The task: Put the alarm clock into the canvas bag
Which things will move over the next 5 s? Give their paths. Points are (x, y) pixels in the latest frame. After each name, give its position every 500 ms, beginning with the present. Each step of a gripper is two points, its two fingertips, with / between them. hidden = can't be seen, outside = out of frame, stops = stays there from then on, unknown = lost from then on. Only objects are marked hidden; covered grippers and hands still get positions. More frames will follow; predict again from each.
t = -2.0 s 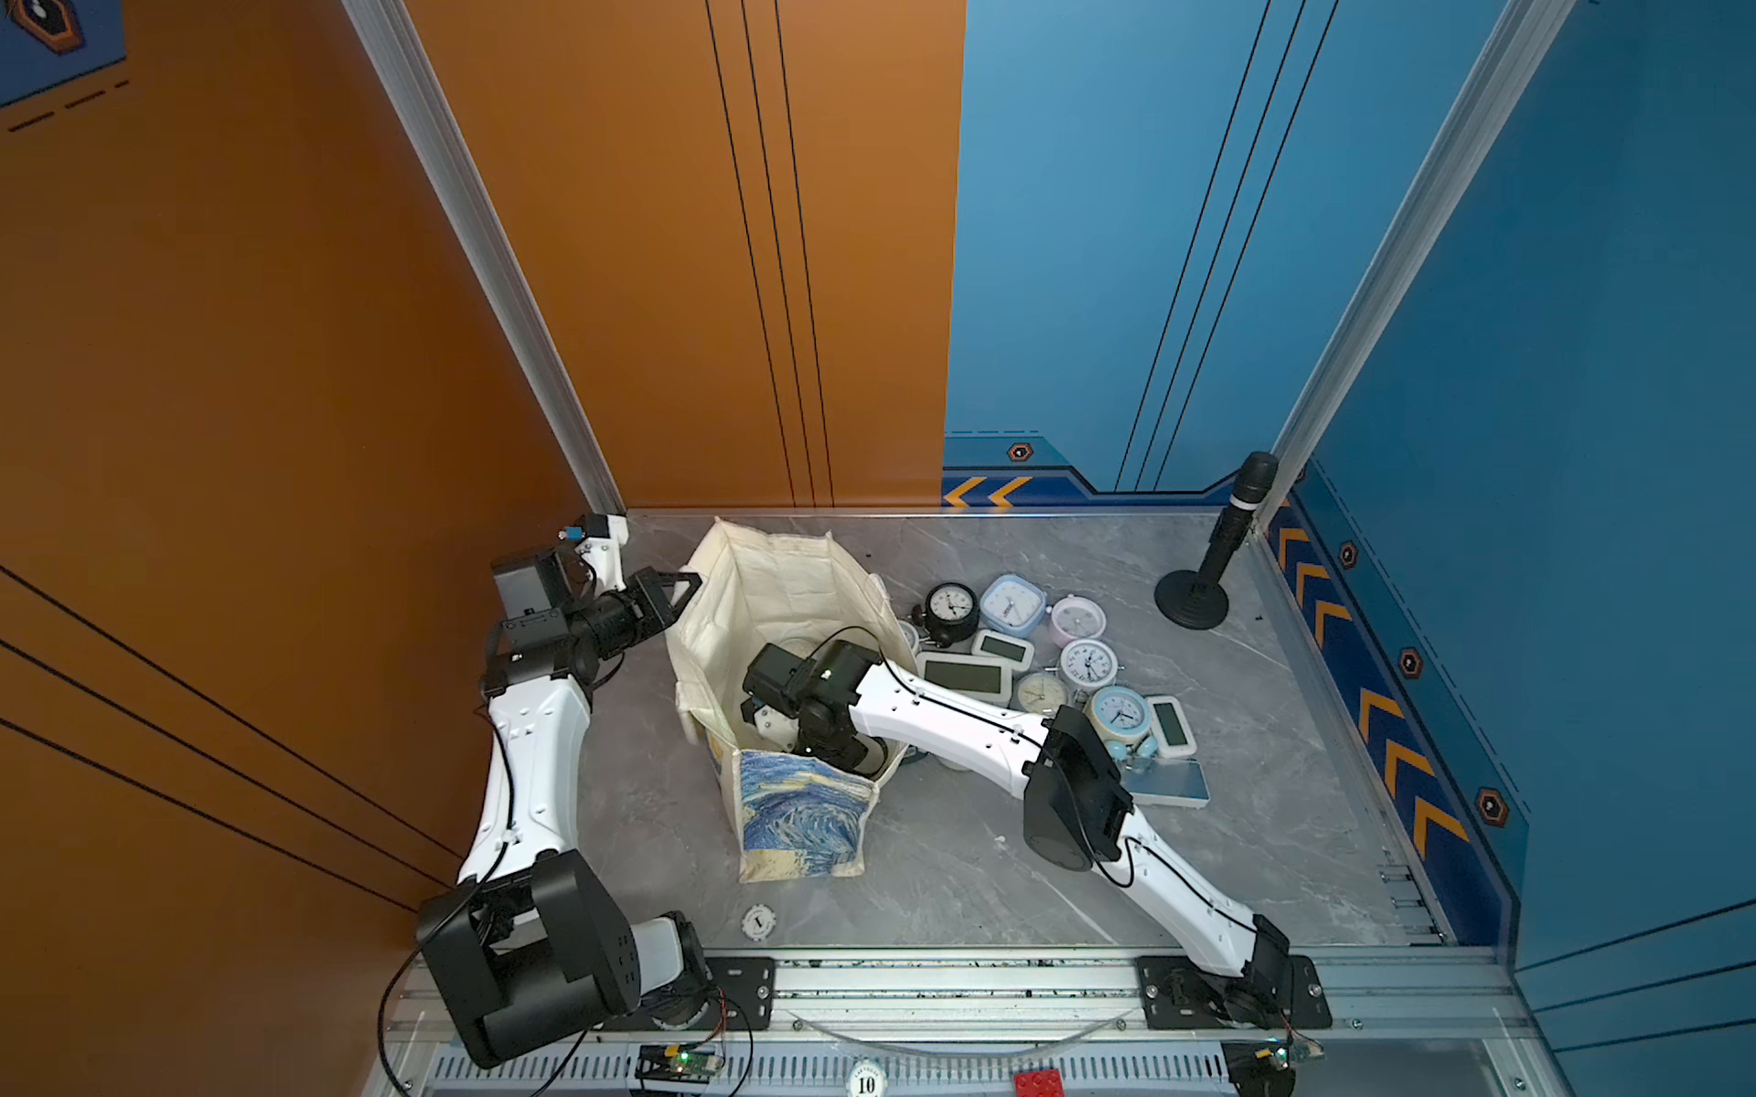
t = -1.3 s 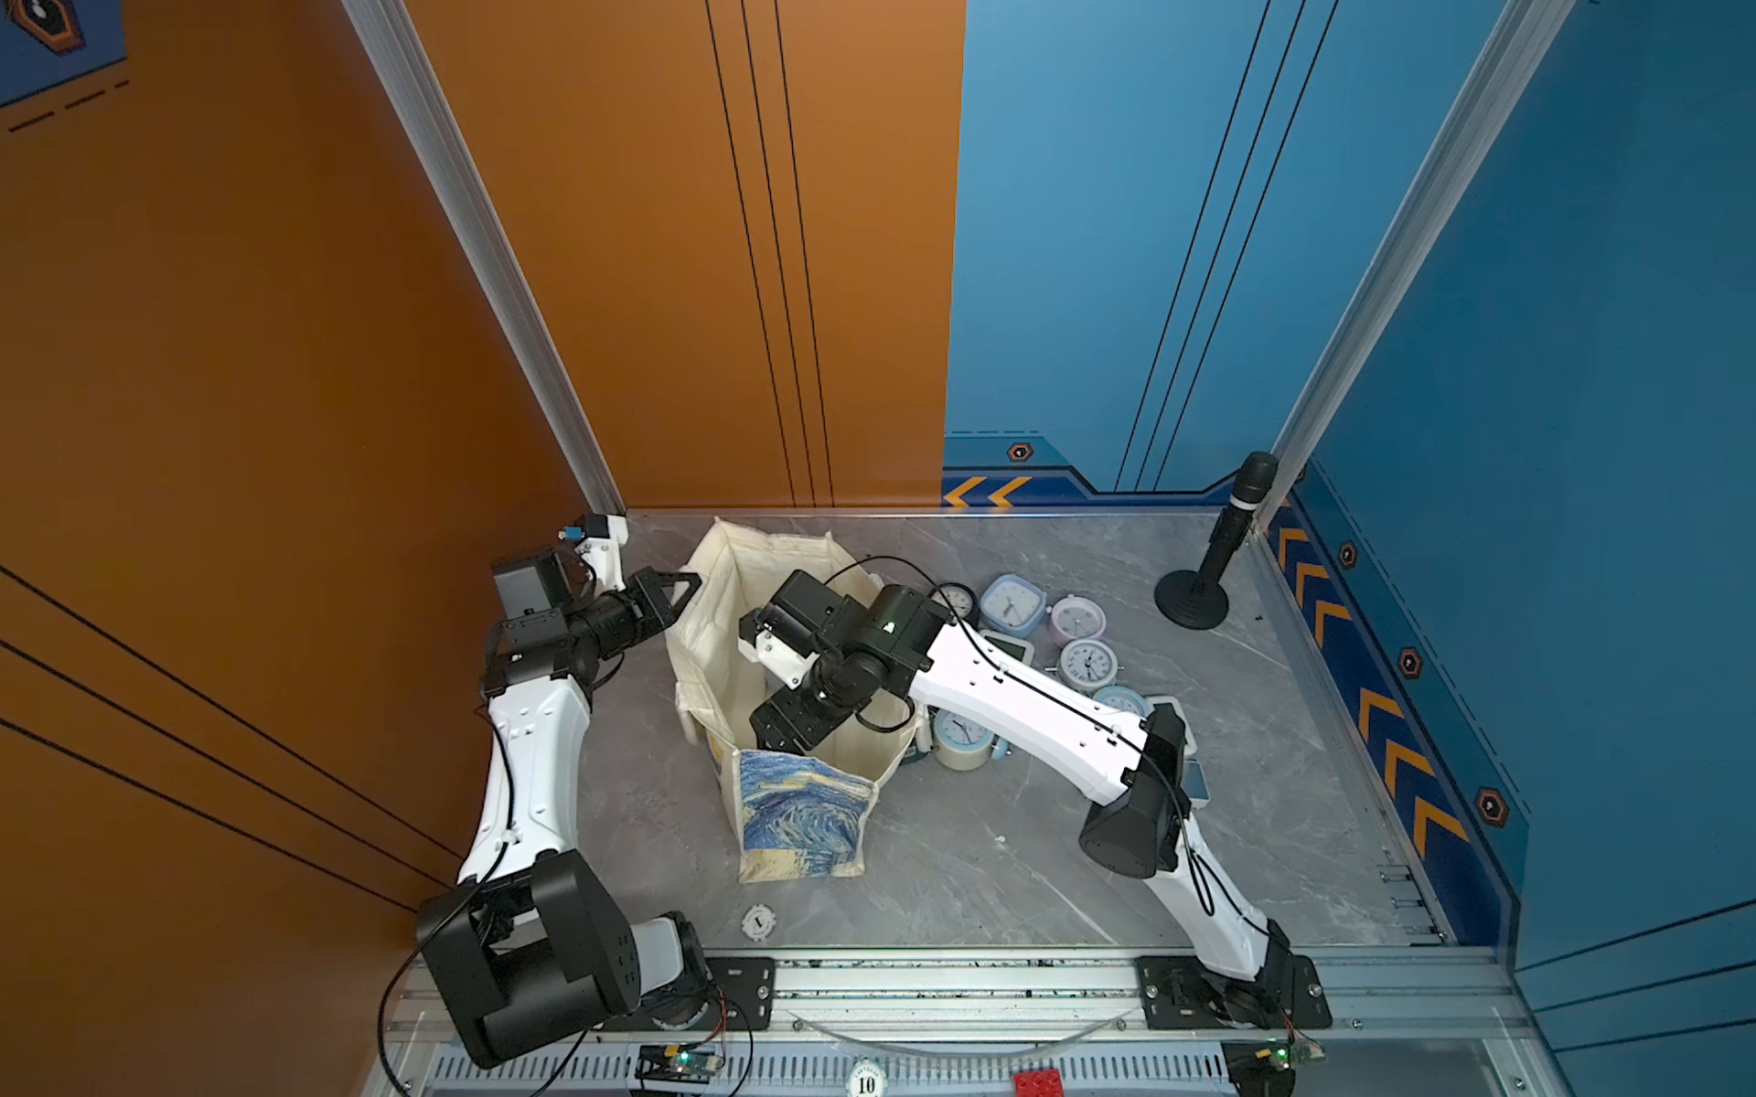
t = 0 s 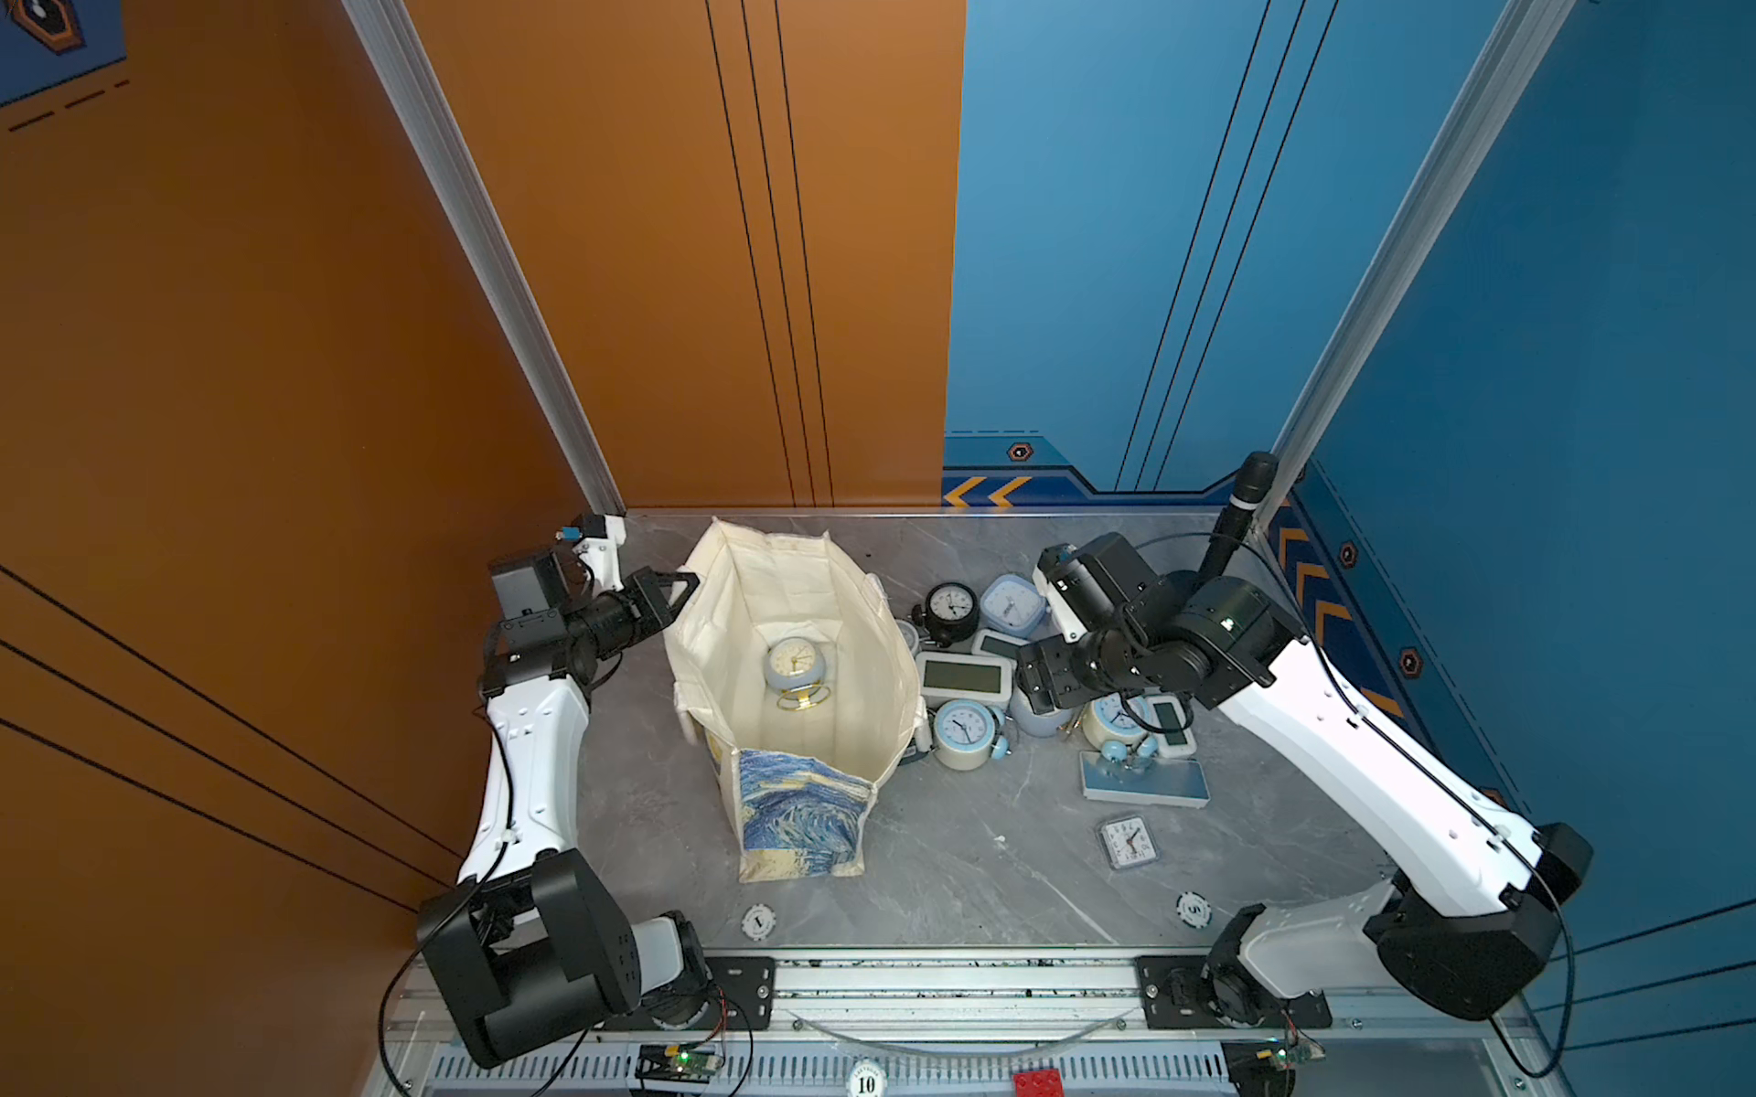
small white square clock: (1128, 842) (1128, 842) (1125, 843) (1113, 847) (1100, 843) (1088, 820) (1063, 744) (1004, 663) (903, 631) (816, 671) (782, 721)
robot's right gripper: (1018, 679)/(1084, 658) (1083, 782)/(1155, 774) (1084, 825)/(1160, 830) (1072, 834)/(1138, 839) (1074, 842)/(1121, 844) (1065, 820)/(1111, 823) (1050, 752)/(1096, 751) (998, 656)/(1044, 649) (902, 615)/(947, 597) (802, 670)/(844, 646) (767, 751)/(803, 726)

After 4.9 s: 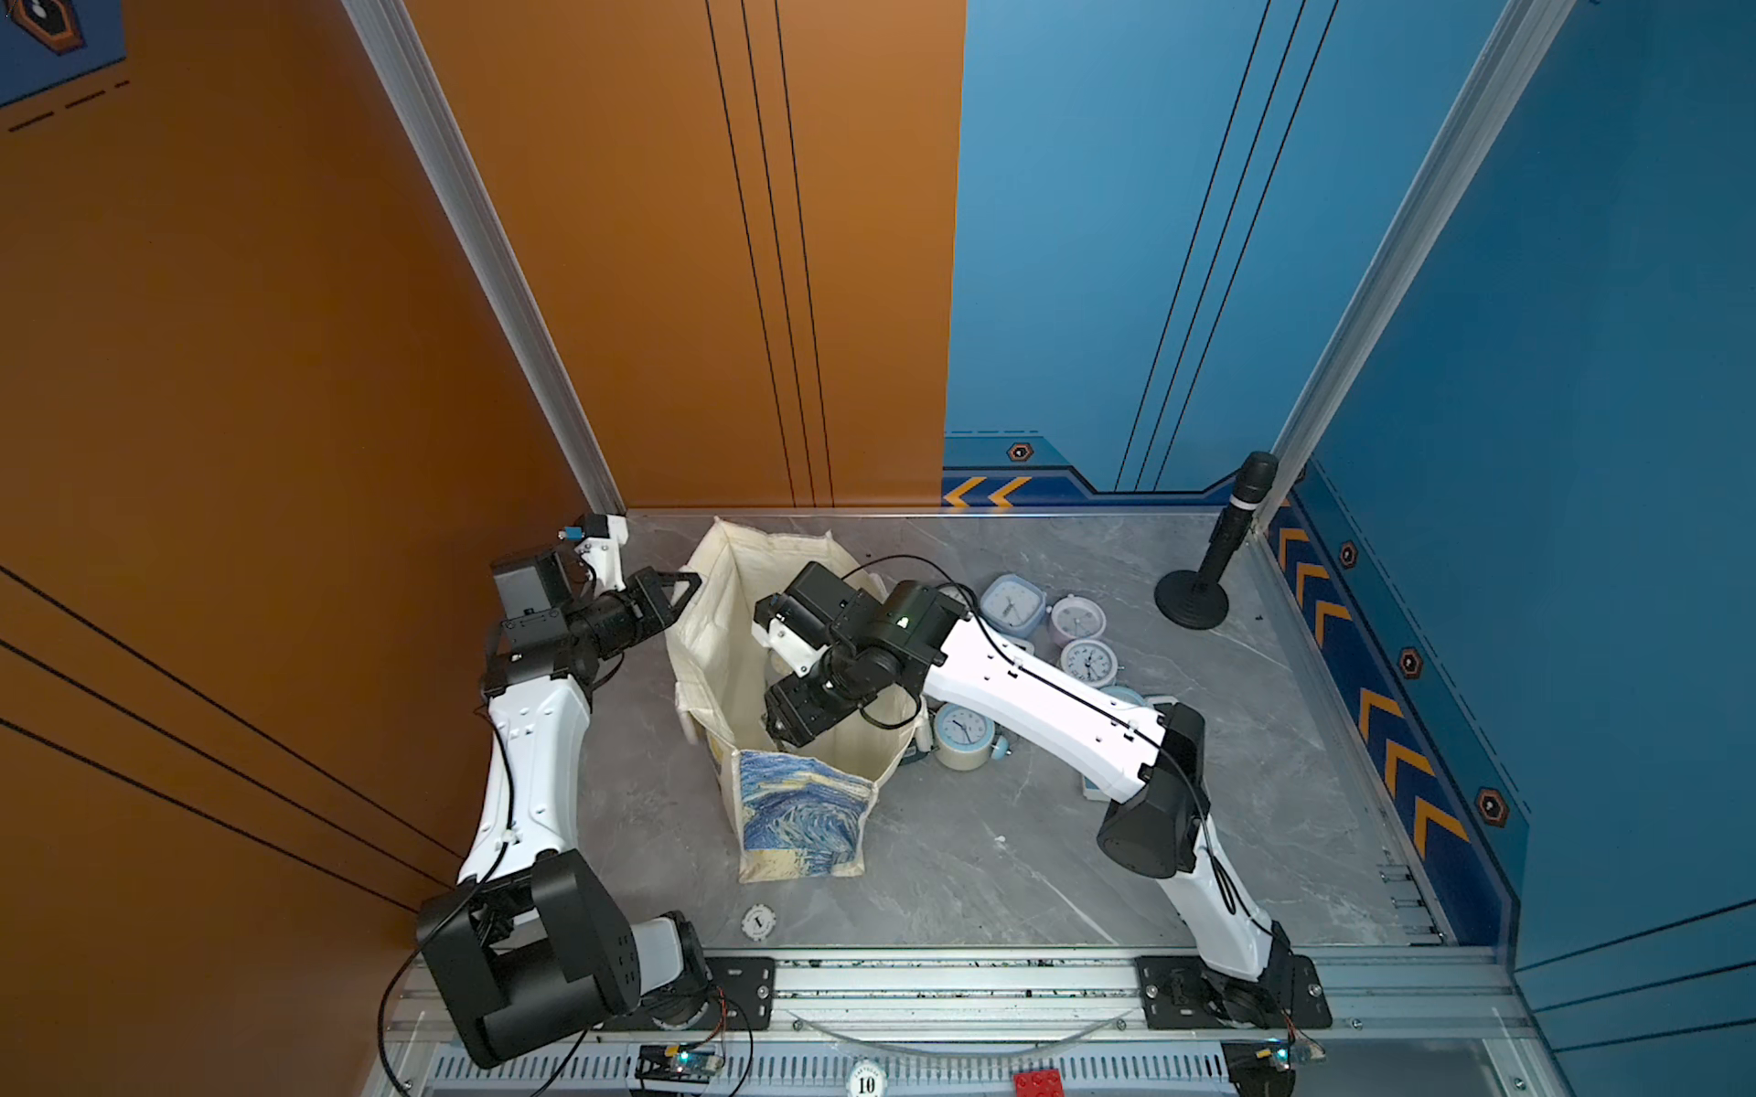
robot's right gripper: (774, 730)/(811, 705) (756, 796)/(792, 772) (762, 818)/(798, 794) (759, 811)/(811, 779) (757, 743)/(815, 716) (796, 670)/(854, 650) (918, 620)/(987, 601) (1051, 664)/(1125, 660) (1089, 700)/(1159, 702) (1095, 712)/(1162, 714) (1091, 719)/(1155, 720)

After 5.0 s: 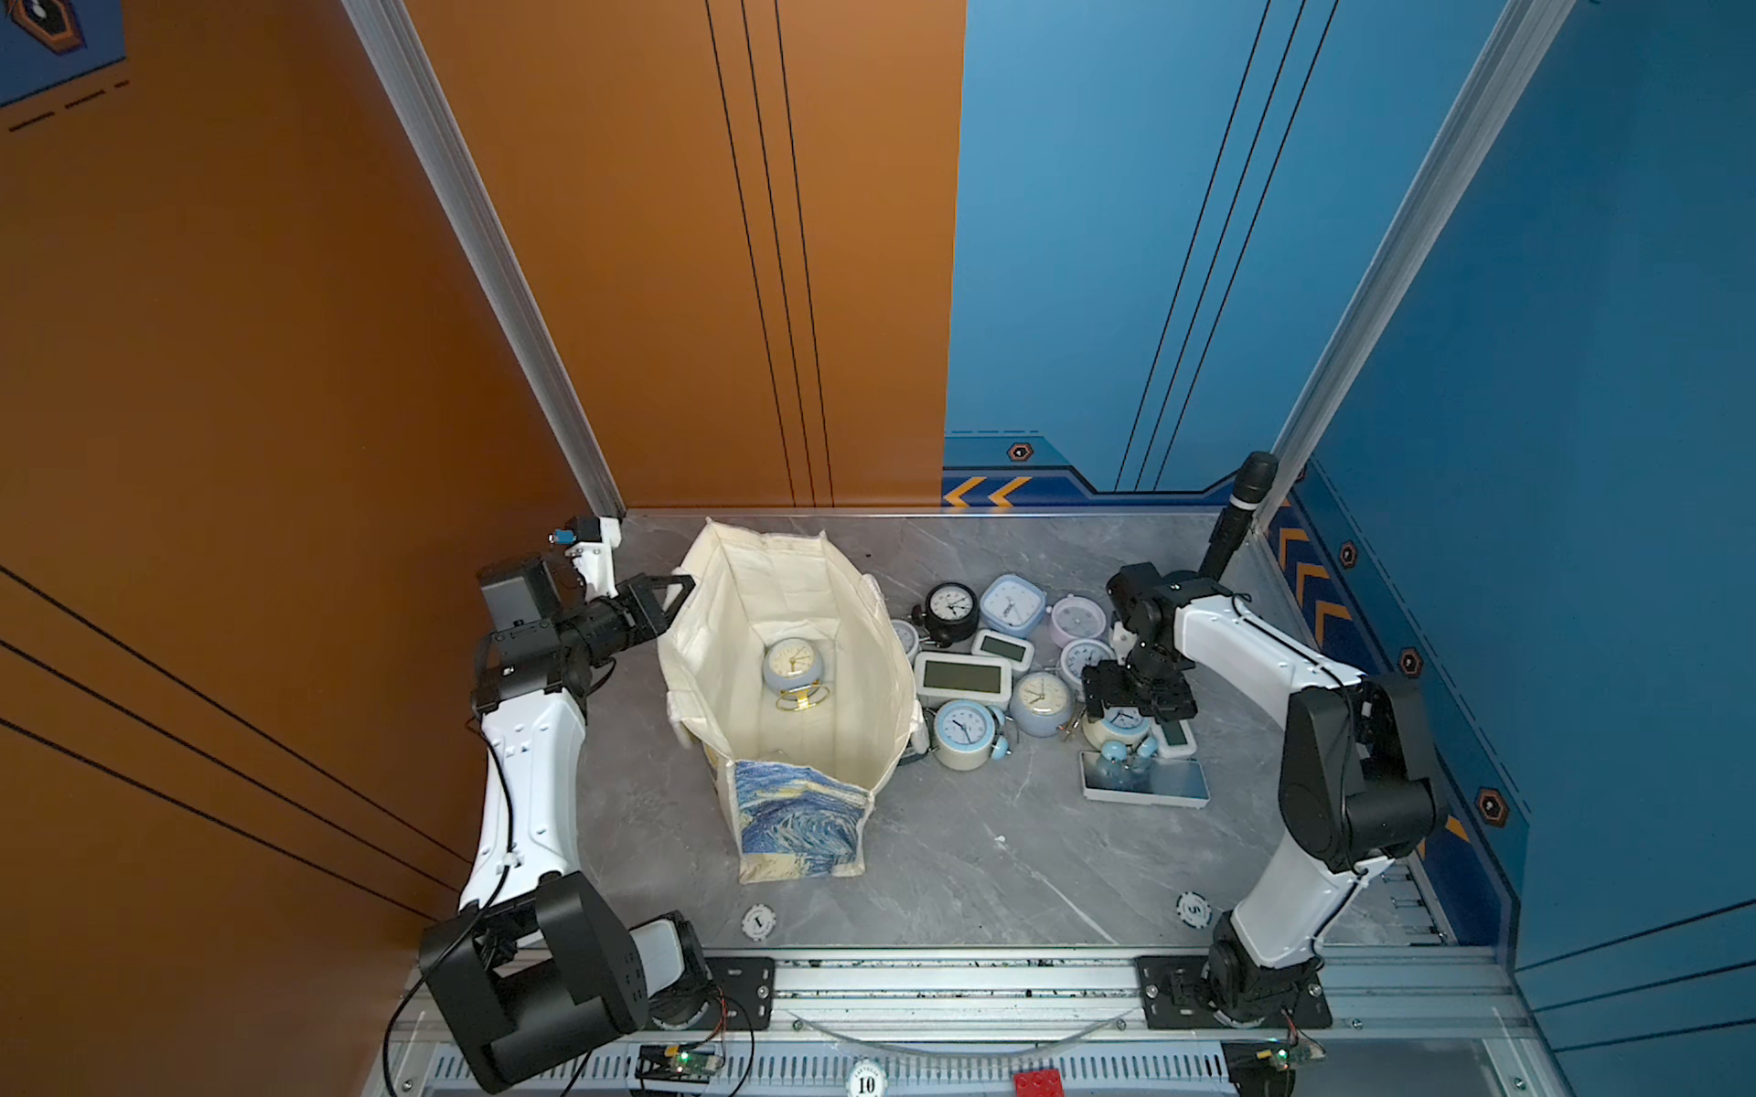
light blue twin-bell alarm clock: (1119, 727) (1122, 727) (1119, 721) (1103, 666) (1023, 606) (924, 605) (825, 604) (775, 625) (767, 654) stops
robot's right gripper: (1091, 719)/(1155, 720) (1091, 719)/(1151, 719) (1092, 711)/(1149, 713) (1086, 650)/(1144, 650) (1009, 618)/(1065, 599) (914, 624)/(964, 588) (807, 625)/(853, 580) (751, 646)/(799, 606) (758, 675)/(803, 636) (759, 682)/(803, 644) (766, 692)/(814, 648)

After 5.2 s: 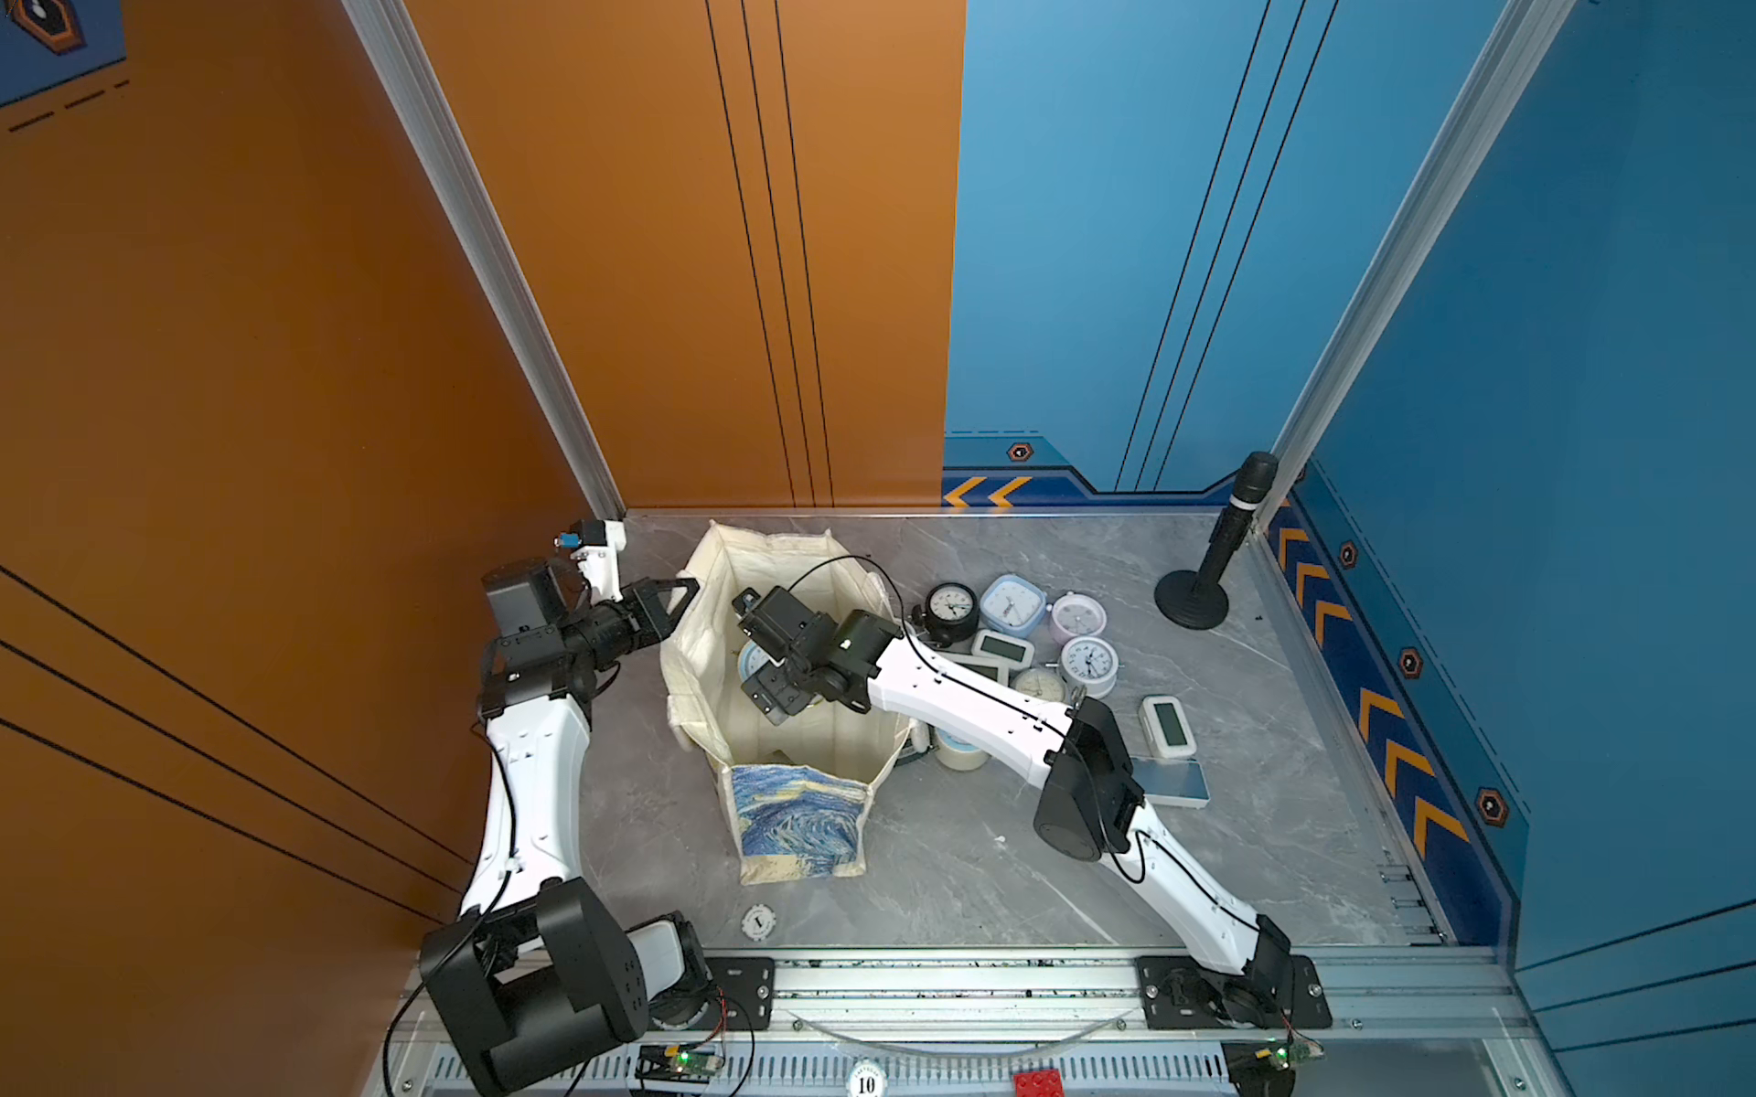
robot's right gripper: (763, 690)/(815, 644) (745, 646)/(805, 597) (800, 620)/(864, 572) (919, 601)/(990, 566) (1053, 634)/(1129, 638) (1098, 664)/(1157, 715) (1095, 742)/(1134, 802) (1122, 751)/(1146, 809) stops

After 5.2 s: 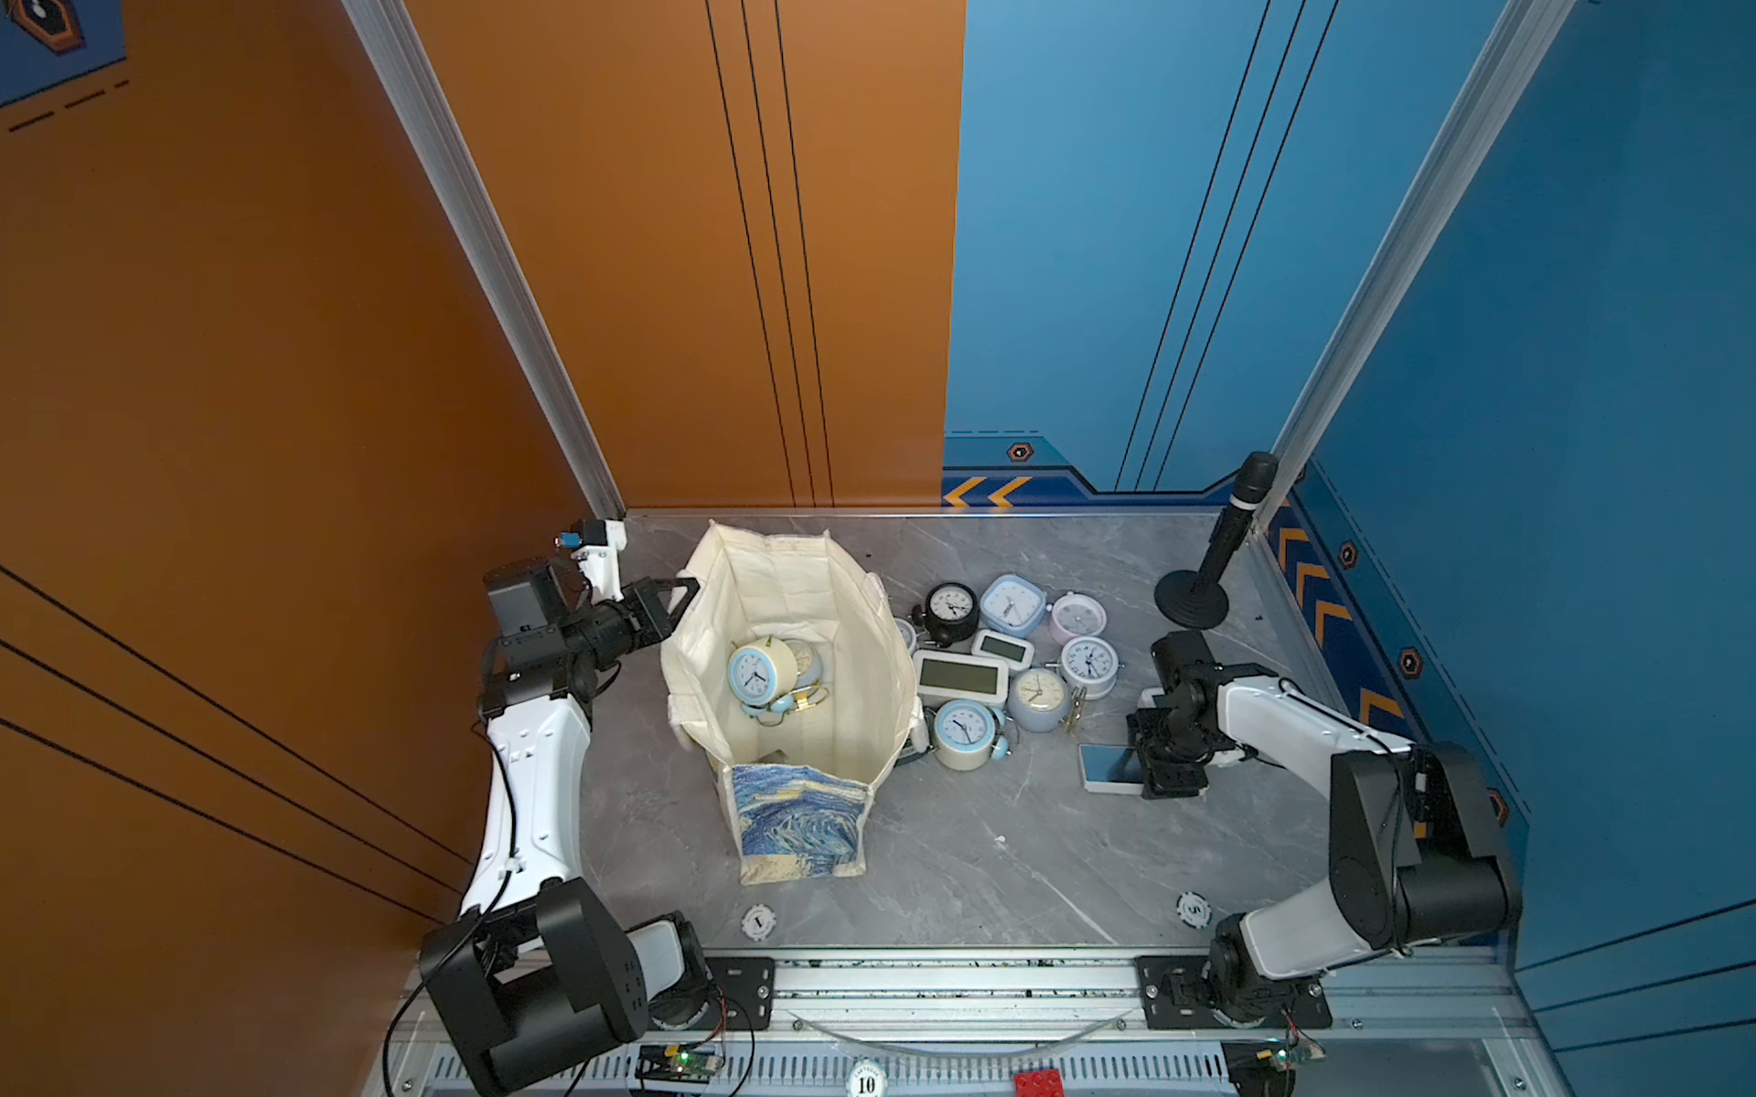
rectangular mirror-faced clock: (1141, 771) (1135, 730) (1111, 664) (995, 607) (881, 593) (806, 647) (797, 689) (806, 704) (815, 719) stops
robot's right gripper: (1134, 751)/(1147, 796) (1141, 731)/(1152, 776) (1109, 639)/(1132, 676) (993, 560)/(1025, 573) (849, 591)/(885, 582) (771, 656)/(810, 638) (776, 700)/(816, 684) (790, 729)/(829, 715) (782, 722)/(838, 704) (767, 675)/(828, 657) (798, 620)/(862, 602)

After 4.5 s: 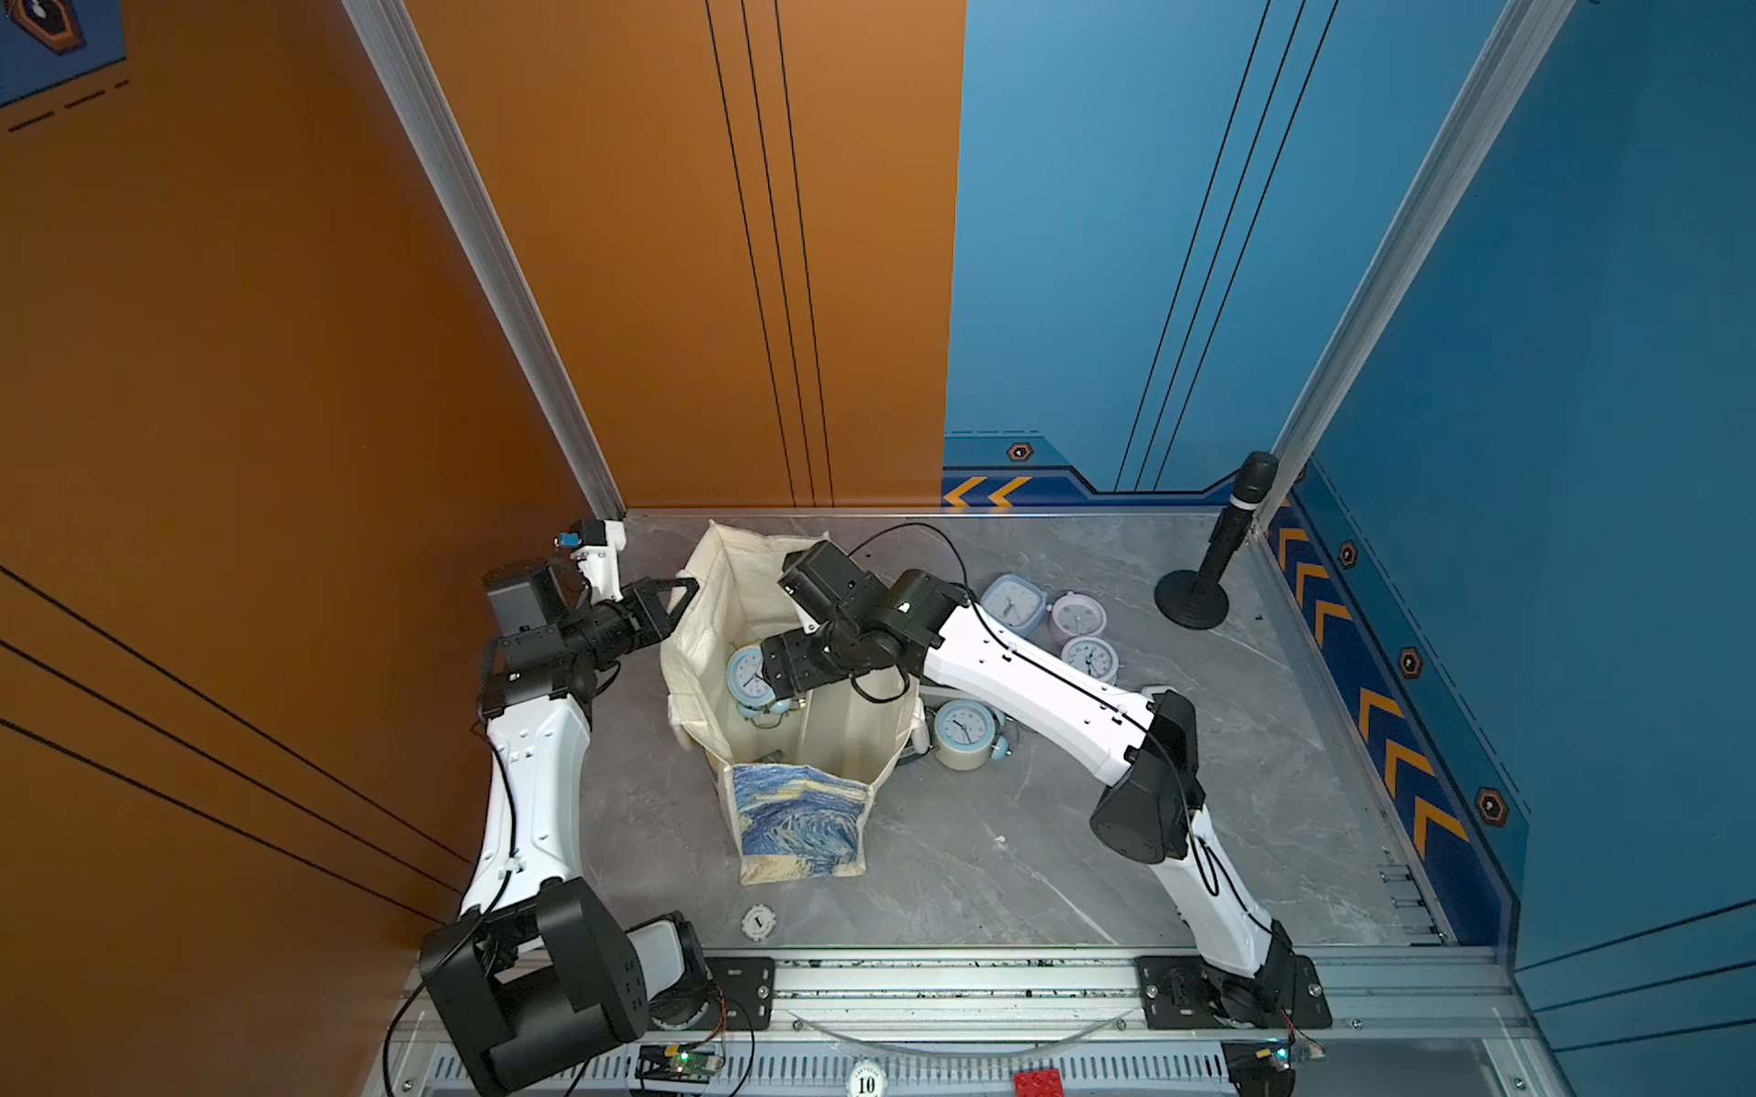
small white digital clock: (1163, 716) hidden (1163, 716) (1163, 716) (1163, 718) (1164, 719) (1165, 721) (1166, 721) (1166, 723) (1168, 717) (1142, 668)
robot's right gripper: (767, 675)/(828, 657) (798, 620)/(862, 602) (880, 573)/(954, 557) (994, 590)/(1070, 582) (1101, 651)/(1174, 656) (1138, 700)/(1204, 714) (1138, 716)/(1195, 729) (1143, 719)/(1191, 731) (1141, 728)/(1185, 739) (1144, 727)/(1182, 737) (1138, 685)/(1177, 693)

